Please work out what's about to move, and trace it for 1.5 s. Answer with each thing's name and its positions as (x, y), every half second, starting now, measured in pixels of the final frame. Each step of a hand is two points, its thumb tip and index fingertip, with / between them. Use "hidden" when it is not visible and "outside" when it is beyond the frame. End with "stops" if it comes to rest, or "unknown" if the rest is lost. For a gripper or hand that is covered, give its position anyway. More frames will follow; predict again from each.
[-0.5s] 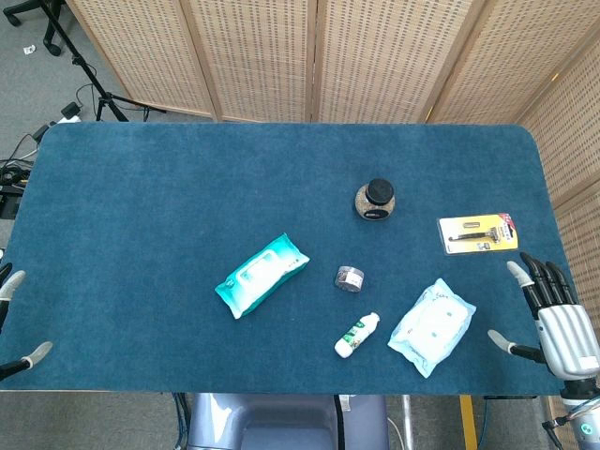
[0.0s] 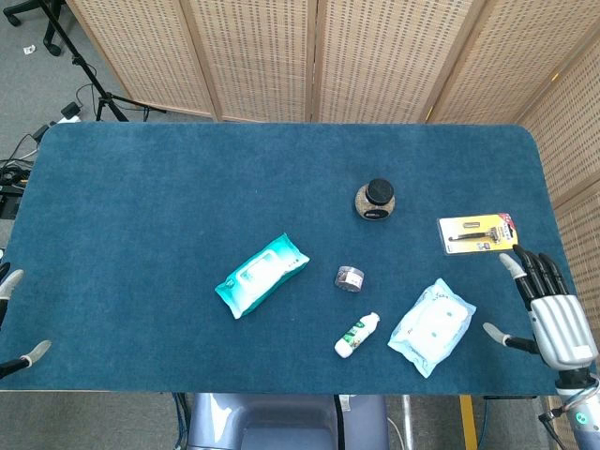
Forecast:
left robot hand: (49, 342)/(21, 272) (45, 335)/(14, 263) (42, 333)/(9, 262) (39, 334)/(4, 263)
right robot hand: (486, 325)/(502, 256) (439, 275)/(427, 223) (393, 298)/(362, 257) (373, 310)/(347, 272)

